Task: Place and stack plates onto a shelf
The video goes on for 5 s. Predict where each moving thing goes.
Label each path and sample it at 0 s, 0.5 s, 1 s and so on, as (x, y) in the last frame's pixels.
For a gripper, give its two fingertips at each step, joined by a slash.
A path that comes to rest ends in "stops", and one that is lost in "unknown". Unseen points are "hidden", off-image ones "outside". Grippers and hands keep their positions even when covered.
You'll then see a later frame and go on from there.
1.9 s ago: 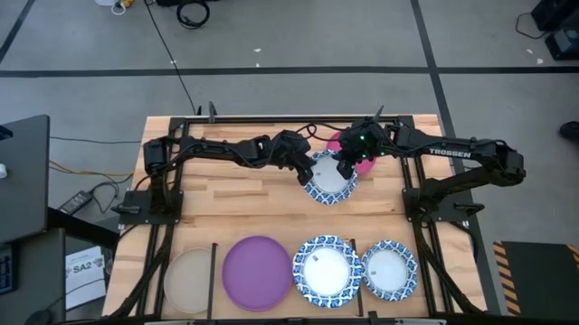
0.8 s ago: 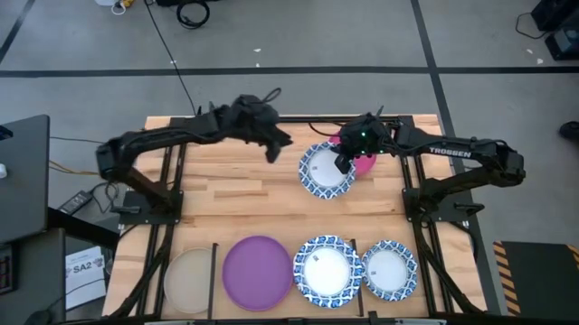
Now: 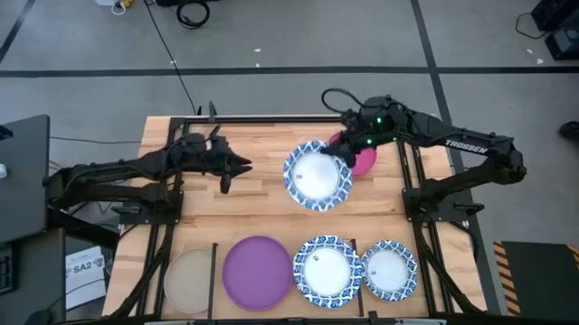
blue patterned paper plate: (318, 176) (325, 208) (332, 241) (336, 260) (335, 261) (334, 260) (334, 260) (334, 261) (332, 265) (329, 273) (328, 272)
robot's right gripper: (320, 151)/(320, 151) (326, 205)/(326, 205) (334, 229)/(334, 229) (332, 233)/(332, 233) (331, 235)/(331, 234) (331, 238)/(331, 234) (330, 237)/(330, 231) (330, 235)/(330, 232) (328, 236)/(328, 236) (323, 246)/(323, 245) (324, 245)/(323, 243)

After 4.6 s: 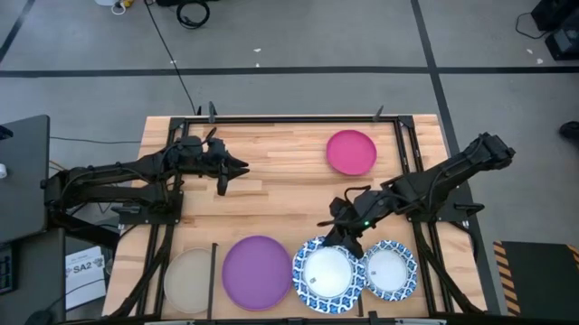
robot's right gripper: (323, 246)/(323, 245) (323, 244)/(323, 242) (320, 239)/(318, 231) (314, 218)/(313, 210) (343, 212)/(340, 203) (380, 223)/(379, 215) (386, 232)/(384, 222) (385, 240)/(384, 231) (388, 247)/(386, 238) stops

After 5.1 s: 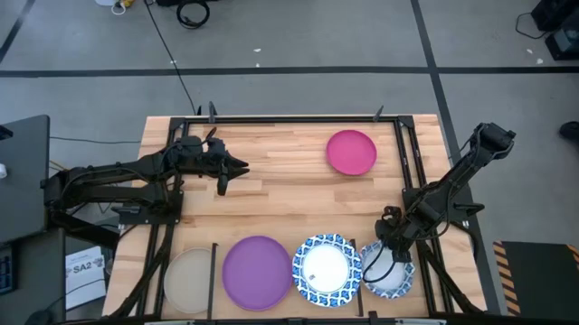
blue patterned paper plate: (386, 268) (384, 266) (383, 258) (380, 241) (368, 216) (347, 182) (325, 148) (307, 142) (294, 144) stops
robot's left gripper: (249, 165)/(249, 170) (249, 165)/(249, 170) (249, 165)/(249, 170) (249, 165)/(249, 170) (249, 165)/(249, 170) (251, 160)/(252, 164) (265, 150)/(266, 156) (269, 150)/(271, 155) stops
robot's right gripper: (385, 247)/(384, 239) (384, 245)/(384, 243) (383, 237)/(383, 237) (389, 225)/(389, 225) (378, 197)/(378, 197) (368, 151)/(368, 151) (347, 130)/(347, 129) (328, 130)/(328, 129) (317, 133)/(317, 133) stops

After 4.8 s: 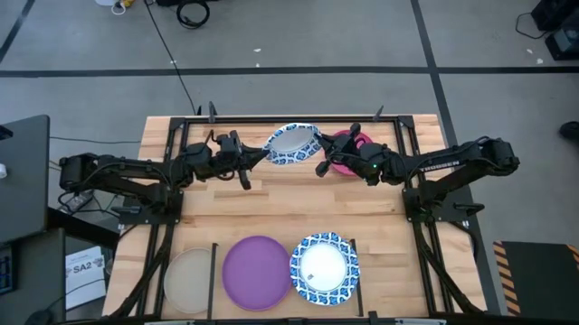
blue patterned paper plate: (292, 144) (293, 145) (295, 147) (297, 147) (297, 148) (298, 167) (303, 197) (311, 232) (322, 259) stops
robot's left gripper: (269, 151)/(269, 151) (269, 151)/(269, 151) (269, 150)/(269, 151) (269, 150)/(269, 150) (268, 149)/(268, 149) (269, 163)/(269, 163) (274, 194)/(274, 194) (277, 216)/(277, 216) (296, 243)/(296, 243) stops
robot's right gripper: (315, 134)/(315, 134) (313, 136)/(316, 133) (313, 136)/(320, 128) (323, 136)/(330, 127) (333, 141)/(340, 131) (347, 134)/(355, 125) stops

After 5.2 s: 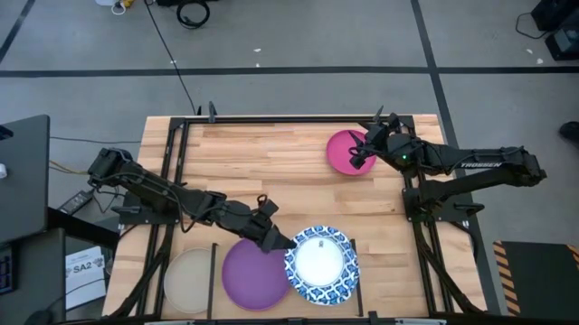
robot's left gripper: (295, 245)/(296, 246) (295, 245)/(296, 246) (296, 241)/(297, 245) (291, 242)/(292, 244) (293, 242)/(294, 244) (291, 239)/(292, 247) (295, 226)/(295, 234) (299, 202)/(299, 210) (286, 174)/(286, 183) (255, 149)/(257, 159) (248, 142)/(250, 151)
robot's right gripper: (349, 131)/(357, 122) (349, 131)/(357, 122) (349, 131)/(357, 122) (349, 131)/(357, 122) (349, 131)/(357, 122) (349, 131)/(357, 122) (347, 133)/(355, 124) (350, 141)/(357, 132) (347, 153)/(353, 145) (343, 165)/(347, 157) (343, 172)/(347, 164)

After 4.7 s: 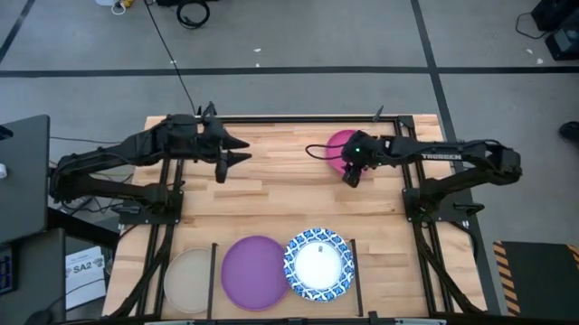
pink plastic plate: (351, 153) (351, 153) (352, 151) (352, 149) (348, 145) (340, 138) (322, 132) (305, 125) (294, 130) (290, 135) (292, 135)
robot's left gripper: (250, 146)/(252, 155) (247, 142)/(250, 151) (247, 142)/(250, 151) (248, 142)/(250, 151) (247, 142)/(250, 150) (235, 138)/(241, 145) (230, 141)/(236, 147) (221, 128)/(229, 131) (226, 128)/(233, 129) (249, 129)/(255, 130) (256, 127)/(262, 129)
robot's right gripper: (343, 168)/(347, 160) (343, 175)/(347, 167) (342, 178)/(345, 170) (341, 173)/(342, 171) (339, 165)/(339, 165) (333, 158)/(333, 158) (323, 146)/(323, 146) (307, 147)/(307, 146) (302, 157)/(302, 157) (300, 164)/(299, 164) (303, 164)/(303, 163)

